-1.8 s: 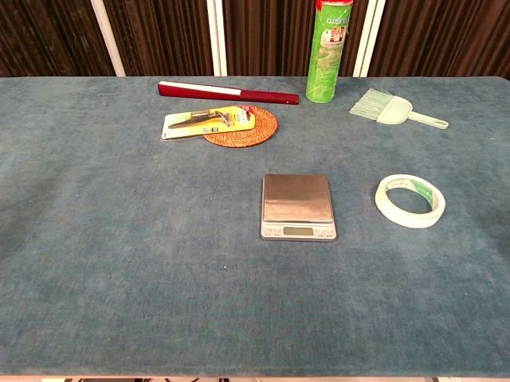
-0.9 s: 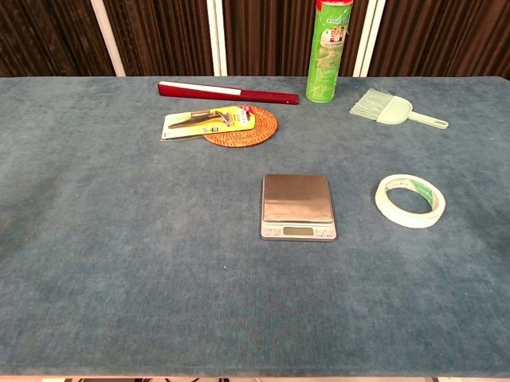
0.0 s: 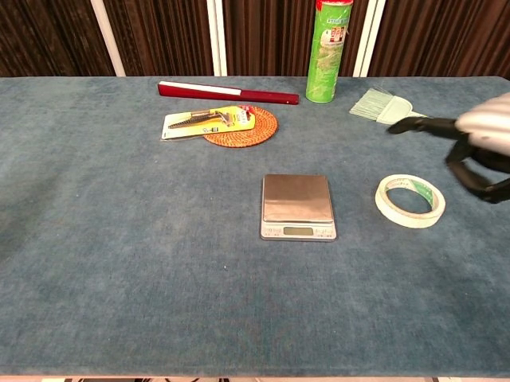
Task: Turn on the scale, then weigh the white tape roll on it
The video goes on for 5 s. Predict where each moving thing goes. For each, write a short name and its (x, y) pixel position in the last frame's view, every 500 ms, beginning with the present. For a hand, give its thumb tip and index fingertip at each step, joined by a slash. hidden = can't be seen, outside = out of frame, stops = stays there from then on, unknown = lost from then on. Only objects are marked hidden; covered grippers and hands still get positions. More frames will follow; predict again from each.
silver robot hand: (449, 158)/(387, 131) (381, 195)/(321, 176) (342, 220)/(286, 204) (329, 233)/(275, 217) (319, 239)/(266, 222) (318, 243)/(268, 227) (317, 245)/(267, 230) (316, 246)/(267, 231) (315, 248)/(266, 231) (315, 248)/(266, 232) (312, 211)/(266, 181)

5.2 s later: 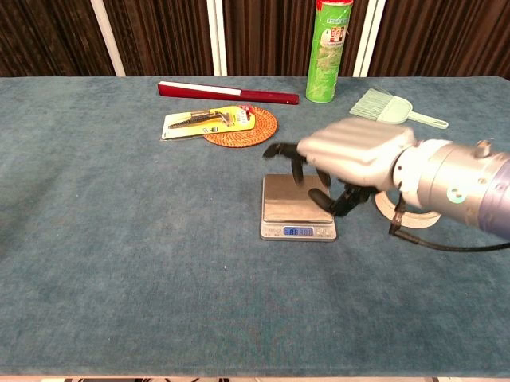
white tape roll: (410, 201) (410, 201) (410, 201) (410, 201) (410, 201) (403, 197) (370, 180) (315, 177) (294, 188) (300, 192) (303, 194)
silver robot hand: (311, 192)/(265, 156) (375, 193)/(333, 137) (414, 220)/(371, 166) (422, 225)/(378, 172) (423, 229)/(380, 176) (415, 223)/(374, 172) (383, 204)/(341, 157) (330, 200)/(288, 155) (309, 210)/(266, 166) (316, 213)/(273, 170) (324, 218)/(274, 165)

